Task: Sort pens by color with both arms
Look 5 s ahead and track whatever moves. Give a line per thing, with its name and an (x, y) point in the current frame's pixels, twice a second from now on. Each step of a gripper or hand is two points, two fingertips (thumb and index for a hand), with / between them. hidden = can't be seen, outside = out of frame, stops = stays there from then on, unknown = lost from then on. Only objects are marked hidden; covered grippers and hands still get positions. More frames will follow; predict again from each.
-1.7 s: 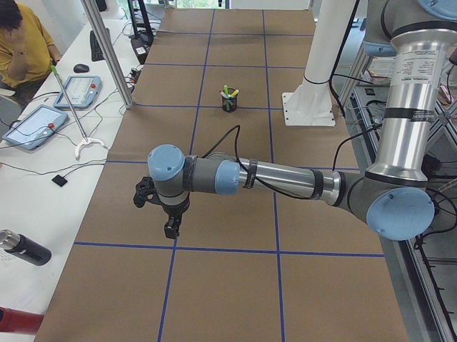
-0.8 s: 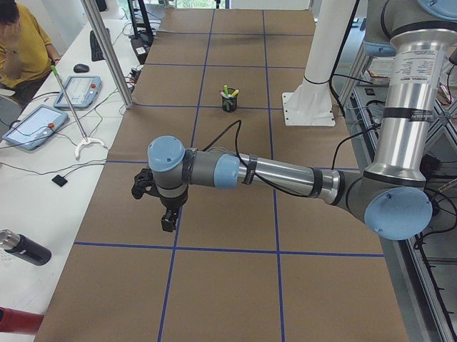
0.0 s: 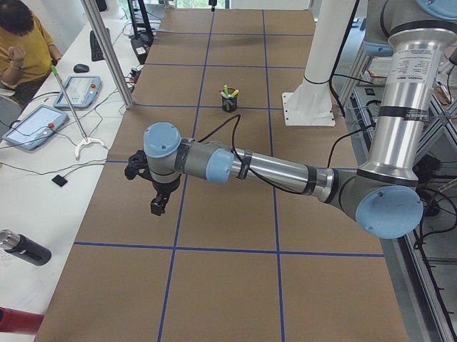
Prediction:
hand on the left: (17, 48)/(24, 51) (24, 54)/(30, 58) (22, 49)/(28, 52) (13, 39)/(21, 38) (9, 33)/(16, 29) (7, 28)/(13, 23) (9, 29)/(15, 25) (8, 29)/(15, 25) (5, 29)/(11, 24) (15, 30)/(21, 25) (27, 31)/(33, 26)
hand on the right: (54, 60)/(56, 64) (36, 35)/(30, 39) (29, 26)/(21, 28) (29, 27)/(23, 27) (28, 23)/(23, 22) (27, 16)/(23, 14) (28, 20)/(23, 18) (27, 22)/(22, 21) (24, 21)/(20, 21) (32, 26)/(27, 25) (40, 31)/(35, 29)
robot's left gripper: (162, 211)/(174, 188) (156, 197)/(170, 177) (155, 184)/(168, 164) (160, 178)/(171, 158) (160, 178)/(172, 158) (161, 180)/(173, 160) (161, 182)/(173, 162) stops
robot's right gripper: (212, 13)/(210, 7) (207, 24)/(203, 19) (208, 36)/(205, 32) (215, 51)/(214, 46) (225, 68)/(226, 59) (222, 84)/(224, 72) (224, 99)/(226, 86) (227, 103)/(228, 92) (227, 103)/(227, 93) (228, 101)/(229, 94) (229, 100)/(229, 95)

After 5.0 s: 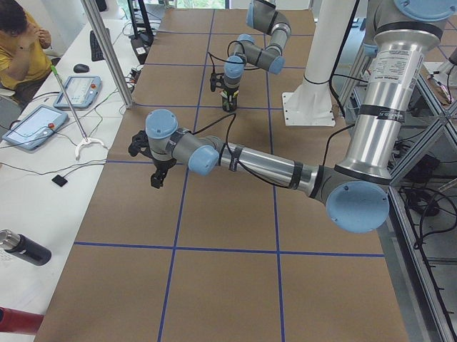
blue pen: (230, 102) (230, 100) (228, 92) (224, 79) (207, 76) (188, 74) (177, 75) (177, 80) stops
hand on the left: (27, 31)/(34, 26) (24, 36)/(30, 31) (22, 39)/(29, 34) (21, 40)/(28, 35) (22, 40)/(29, 35) (24, 41)/(30, 35) (24, 41)/(31, 35) (25, 41)/(32, 35) (22, 39)/(29, 34) (16, 37)/(21, 33) (10, 37)/(16, 33)
hand on the right: (40, 31)/(36, 29) (38, 33)/(33, 33) (37, 35)/(32, 35) (36, 38)/(31, 36) (37, 38)/(32, 37) (38, 38)/(33, 37) (38, 39)/(33, 37) (38, 39)/(33, 37) (39, 39)/(34, 38) (38, 36)/(33, 35) (35, 27)/(30, 25)
robot's right gripper: (229, 100)/(229, 95) (230, 99)/(230, 96) (230, 90)/(230, 87) (223, 73)/(223, 70) (209, 60)/(209, 57) (190, 66)/(190, 64) (172, 69)/(173, 66) (171, 72)/(172, 70) (175, 77)/(176, 73) (175, 80)/(177, 73) (181, 80)/(184, 72)

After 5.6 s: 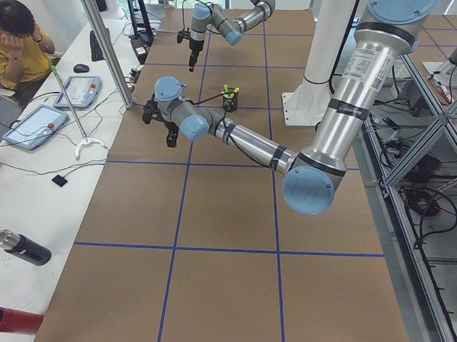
red and white marker: (226, 99) hidden hidden hidden (226, 99) (226, 99) (226, 99) (227, 99) (228, 98) (224, 91) (216, 80)
hand on the left: (9, 40)/(15, 36) (8, 40)/(14, 36) (12, 41)/(19, 37) (18, 43)/(24, 38) (20, 43)/(27, 39) stops
hand on the right: (34, 29)/(29, 27) (34, 28)/(29, 26) (34, 31)/(29, 30) (35, 35)/(29, 34) stops
robot's left gripper: (175, 144)/(180, 125) (189, 111)/(190, 95) (201, 92)/(201, 79) (206, 87)/(205, 76) (214, 91)/(214, 84) (219, 93)/(218, 88) (221, 95)/(220, 91) (222, 95)/(222, 92) (224, 94)/(224, 92) (226, 83)/(226, 81) (219, 69)/(219, 66)
robot's right gripper: (191, 72)/(195, 64) (199, 62)/(200, 53) (203, 59)/(203, 50) stops

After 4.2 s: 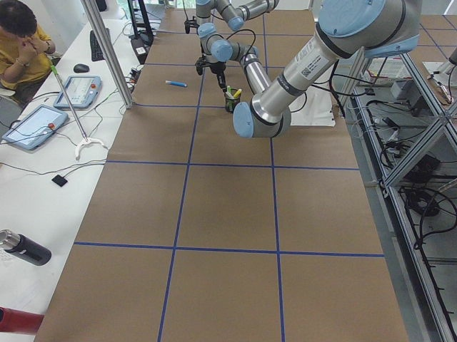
red and white marker: (228, 98) (221, 87) (214, 76) (197, 69) (176, 69) (166, 73) (166, 80) (172, 85) (177, 89) (182, 89) (184, 90)
hand on the left: (21, 44)/(29, 40) (21, 43)/(28, 39) (21, 42)/(28, 38) (22, 42)/(29, 37) (22, 42)/(29, 38) (18, 40)/(25, 35) (6, 28)/(12, 22) (3, 27)/(7, 22) (2, 29)/(5, 23) (3, 30)/(7, 25) (8, 35)/(13, 31)
hand on the right: (36, 39)/(30, 38) (36, 38)/(30, 37) (35, 37)/(29, 36) (36, 37)/(30, 36) (36, 38)/(31, 37) (33, 35)/(28, 34) (26, 22)/(20, 22) (25, 17)/(20, 14) (25, 13)/(21, 8) stops
robot's left gripper: (226, 92)/(226, 90) (224, 77)/(225, 74) (214, 68)/(215, 65) (195, 64)/(196, 61) (174, 68)/(174, 64) (166, 72)/(167, 69) (168, 79)/(168, 76) (170, 79)/(170, 77) (171, 82)/(172, 74) (172, 82)/(174, 72) (175, 77)/(177, 64)
robot's right gripper: (204, 58)/(203, 50) (204, 58)/(203, 50) (204, 58)/(203, 50) (204, 58)/(203, 49) (207, 52)/(205, 45) (209, 47)/(207, 41) stops

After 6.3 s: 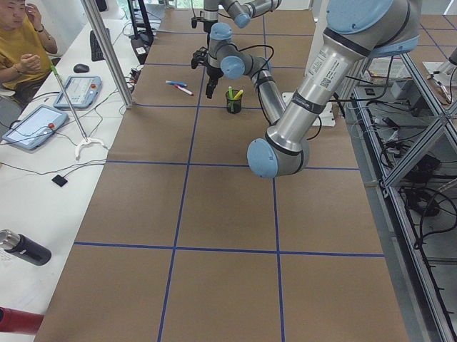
hand on the left: (30, 56)/(39, 59) (33, 57)/(42, 60) (33, 57)/(42, 60) (29, 52)/(37, 55) (25, 47)/(32, 50) (18, 40)/(25, 41) (11, 34)/(17, 31) (13, 35)/(19, 33) (23, 42)/(29, 42) (32, 49)/(39, 52) (40, 50)/(47, 54)
hand on the right: (30, 10)/(26, 6) (32, 14)/(28, 10) (36, 21)/(33, 18) (42, 33)/(43, 34) (48, 46)/(53, 49) (47, 45)/(48, 48) (43, 41)/(39, 43) (46, 41)/(42, 43) (54, 44)/(54, 46) (61, 47)/(66, 49) (60, 49)/(62, 54)
robot's right gripper: (210, 57)/(210, 52) (217, 72)/(218, 67) (224, 82)/(226, 77) (227, 85)/(228, 82) (226, 88)/(226, 84) (227, 88)/(227, 86) (229, 88)/(228, 86) stops

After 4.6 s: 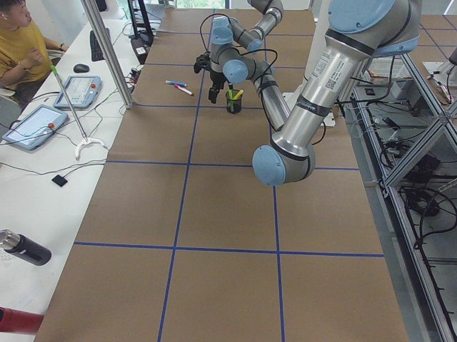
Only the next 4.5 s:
green pen: (231, 98) (231, 98) (231, 96) (231, 93) (221, 85) (206, 76) (186, 73) (177, 79) (177, 89) (178, 95)
hand on the left: (34, 50)/(41, 54) (41, 50)/(49, 55) (47, 54)/(54, 57) (51, 63)/(57, 66) (51, 67)/(57, 69) (50, 69)/(55, 71) (49, 58)/(56, 62) (57, 55)/(65, 60) (71, 61)/(80, 64) (80, 65)/(90, 67)
hand on the right: (63, 47)/(68, 50) (59, 50)/(61, 55) (57, 53)/(56, 59) (57, 57)/(57, 62) stops
robot's right gripper: (231, 90)/(231, 89) (230, 90)/(230, 89) (231, 90)/(230, 89) (231, 86)/(231, 85) (227, 66)/(227, 65) (212, 59)/(212, 58) (190, 64)/(191, 62) (173, 70)/(174, 68) (169, 80)/(171, 78) (170, 86)/(175, 80)

